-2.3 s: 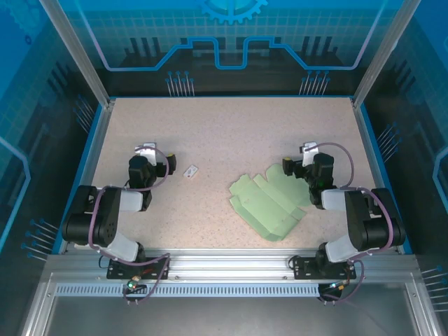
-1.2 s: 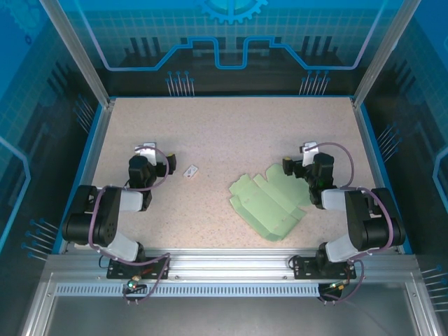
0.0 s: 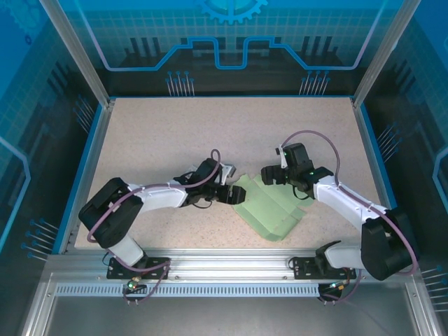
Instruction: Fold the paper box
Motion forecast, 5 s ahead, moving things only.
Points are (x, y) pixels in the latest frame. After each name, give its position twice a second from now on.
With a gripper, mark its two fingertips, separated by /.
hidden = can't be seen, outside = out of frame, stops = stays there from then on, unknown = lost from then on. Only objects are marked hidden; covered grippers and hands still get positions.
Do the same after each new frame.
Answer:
light green paper box: (271, 200) (268, 190) (266, 180) (259, 166) (252, 157) (250, 162) (255, 163) (253, 152) (249, 138) (247, 137) (245, 135)
robot's left gripper: (230, 194)/(244, 196) (229, 201)/(238, 202) (235, 195)/(235, 195) (230, 162)/(230, 162) (228, 156)/(228, 156) (227, 157)/(228, 157) (225, 154)/(225, 155) (206, 131)/(220, 148) (187, 124)/(206, 137) (195, 120)/(208, 129) (201, 121)/(203, 123)
robot's right gripper: (266, 173)/(289, 169) (265, 175)/(288, 171) (264, 166)/(286, 159) (260, 138)/(274, 122) (251, 150)/(258, 127) (250, 143)/(255, 119) (246, 142)/(247, 137) (257, 139)/(257, 138) (271, 121)/(271, 121) stops

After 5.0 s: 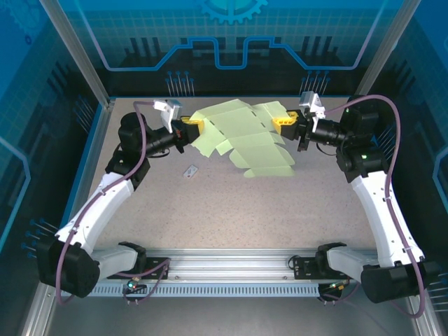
light green paper box: (245, 135) (241, 140) (239, 151) (239, 154) (239, 155) (239, 156) (242, 157) (245, 157) (244, 155) (239, 160) (237, 164)
robot's left gripper: (201, 121)/(203, 122) (201, 128)/(201, 128) (207, 130)/(208, 130) (209, 131)/(209, 131) (210, 133)/(210, 134) (211, 134)/(212, 134) (206, 127)/(217, 142) (203, 132)/(215, 148) (214, 141)/(217, 146) (215, 146)/(215, 147) (214, 149)/(214, 149)
robot's right gripper: (274, 121)/(274, 120) (275, 127)/(285, 115) (267, 135)/(281, 114) (245, 137)/(253, 118) (240, 139)/(243, 131) (238, 140)/(239, 137) (244, 139)/(244, 139) (260, 140)/(260, 140) (261, 137)/(262, 137) (260, 135)/(260, 135) (253, 132)/(253, 132)

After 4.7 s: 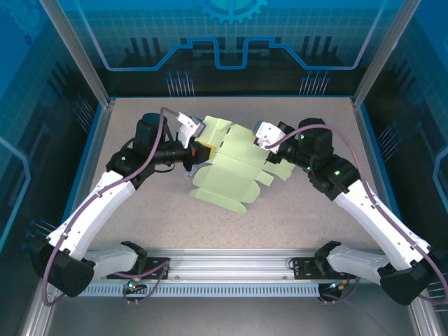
light green paper box: (237, 162) (237, 165) (246, 190) (250, 189) (255, 188) (257, 187) (257, 186) (252, 188) stops
robot's left gripper: (215, 149)/(215, 149) (214, 149)/(214, 149) (219, 154)/(223, 157) (218, 170)/(229, 175) (246, 188)/(254, 192) (252, 189)/(259, 193) (254, 186)/(262, 190) (254, 185)/(261, 190) (250, 186)/(259, 192) (234, 179)/(245, 185) (214, 168)/(228, 171)
robot's right gripper: (256, 133)/(256, 133) (255, 133)/(255, 133) (261, 161)/(261, 161) (268, 166)/(268, 166) (270, 162)/(270, 162) (272, 162)/(272, 161) (270, 162)/(271, 162) (260, 168)/(260, 168) (264, 165)/(264, 165) (268, 161)/(268, 161) (266, 161)/(266, 161)

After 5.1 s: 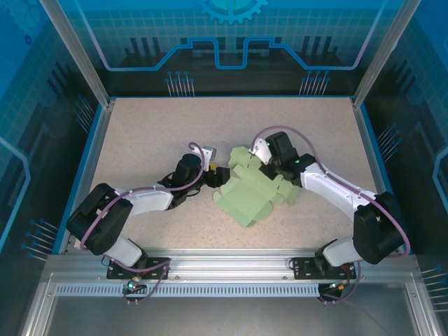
robot's left gripper: (215, 166)/(228, 170) (229, 167)/(241, 175) (230, 165)/(243, 174) (233, 166)/(244, 174) (241, 175)/(249, 181) (241, 179)/(249, 187) (231, 152)/(241, 160) (243, 148)/(250, 154) (246, 157)/(252, 164) (222, 155)/(233, 163) (191, 157)/(207, 158)
robot's right gripper: (266, 160)/(266, 160) (266, 160)/(266, 160) (266, 158)/(266, 158) (265, 160)/(265, 160) (266, 159)/(267, 159) (266, 162)/(266, 161) (265, 161)/(265, 160) (264, 160)/(264, 160) (262, 160)/(262, 159) (261, 157)/(261, 156) (253, 160)/(253, 160)

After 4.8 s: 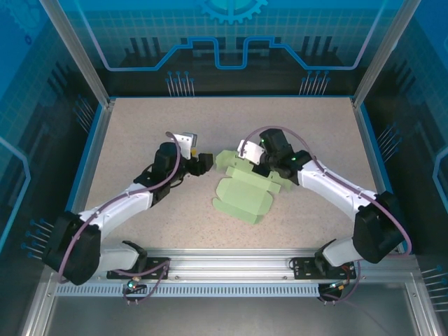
light green paper box: (250, 186) (254, 190) (257, 188) (258, 186) (258, 187) (259, 191) stops
robot's left gripper: (196, 152)/(211, 155) (194, 157)/(208, 157) (212, 163)/(224, 166) (225, 163)/(234, 168) (231, 166)/(239, 171) (233, 165)/(240, 172) (235, 165)/(242, 173) (234, 169)/(242, 178) (240, 168)/(247, 177) (240, 169)/(248, 177) (228, 170)/(238, 179)
robot's right gripper: (253, 158)/(253, 157) (257, 162)/(257, 162) (259, 161)/(259, 160) (261, 158)/(261, 157) (263, 161)/(263, 161) stops

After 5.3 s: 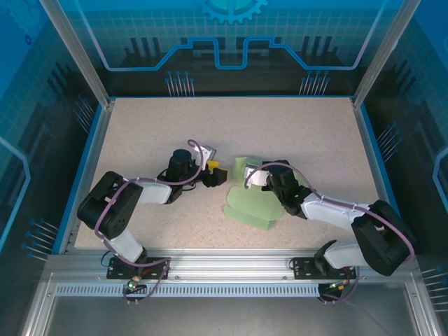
robot's left gripper: (218, 164)/(228, 172) (216, 160)/(227, 165) (225, 168)/(234, 176) (233, 169)/(241, 178) (236, 169)/(245, 178) (235, 165)/(246, 174) (238, 162)/(247, 169) (242, 162)/(250, 167) (243, 162)/(249, 165) (245, 160)/(248, 161) (236, 161)/(246, 166)

